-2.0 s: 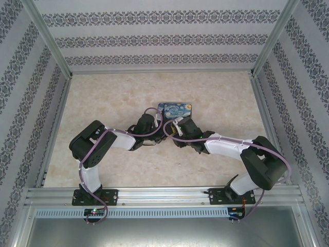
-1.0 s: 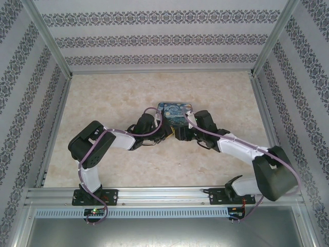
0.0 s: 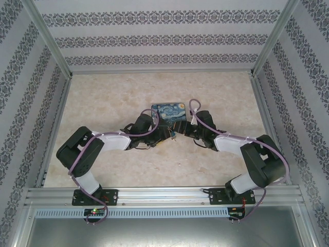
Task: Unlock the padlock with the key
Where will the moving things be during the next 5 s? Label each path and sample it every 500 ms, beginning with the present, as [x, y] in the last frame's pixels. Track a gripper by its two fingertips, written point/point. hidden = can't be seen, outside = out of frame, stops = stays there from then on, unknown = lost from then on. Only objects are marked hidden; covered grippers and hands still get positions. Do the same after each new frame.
Starry Night tin box: [169, 116] [169, 116] [168, 116] [168, 116] [169, 116] [170, 116] [172, 116] [175, 116] [179, 115] [182, 114] [183, 113]
small blue padlock: [172, 133] [172, 132] [171, 131] [171, 131] [172, 132] [174, 132] [175, 132] [179, 130] [184, 128] [189, 126] [190, 125]
small silver key: [174, 139] [174, 139] [174, 138] [173, 138] [171, 138] [171, 138] [172, 138] [176, 136] [181, 133] [186, 130] [188, 130]
robot's left gripper: [164, 140]/[170, 136] [154, 129]/[163, 124] [147, 122]/[158, 116] [146, 122]/[157, 116] [144, 121]/[155, 116] [144, 118]/[158, 118] [146, 121]/[160, 123] [147, 121]/[162, 123] [150, 120]/[164, 122] [152, 119]/[166, 121] [148, 128]/[162, 131]
robot's right gripper: [175, 126]/[182, 128] [175, 124]/[181, 126] [174, 132]/[179, 133] [171, 132]/[174, 132] [173, 132]/[173, 132] [176, 133]/[176, 133] [177, 132]/[177, 132] [180, 129]/[180, 129] [182, 123]/[182, 123] [190, 125]/[190, 126] [193, 124]/[193, 125]

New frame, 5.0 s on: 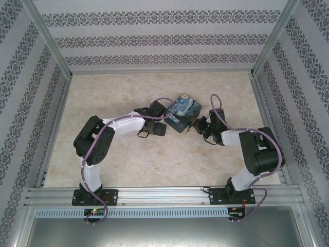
small blue padlock: [190, 125] [190, 125] [191, 123] [197, 119] [195, 127] [175, 140] [161, 145] [168, 146] stops
small silver key: [188, 130] [188, 130] [189, 130] [195, 124] [193, 132] [174, 146] [160, 151] [163, 150] stops
robot's left gripper: [148, 129]/[161, 132] [157, 113]/[171, 115] [165, 114]/[178, 119] [166, 114]/[179, 119] [165, 114]/[179, 120] [152, 111]/[168, 114] [134, 119]/[151, 120] [126, 116]/[145, 115] [101, 113]/[121, 112] [87, 117]/[106, 114] [97, 119]/[115, 119]
robot's right gripper: [193, 124]/[193, 124] [193, 124]/[194, 124] [196, 124]/[196, 124] [200, 120]/[200, 120] [200, 126]/[201, 127] [171, 144]/[171, 145] [162, 145]/[163, 145] [169, 129]/[182, 136] [218, 104]/[234, 114] [224, 113]/[242, 118] [213, 117]/[230, 118]

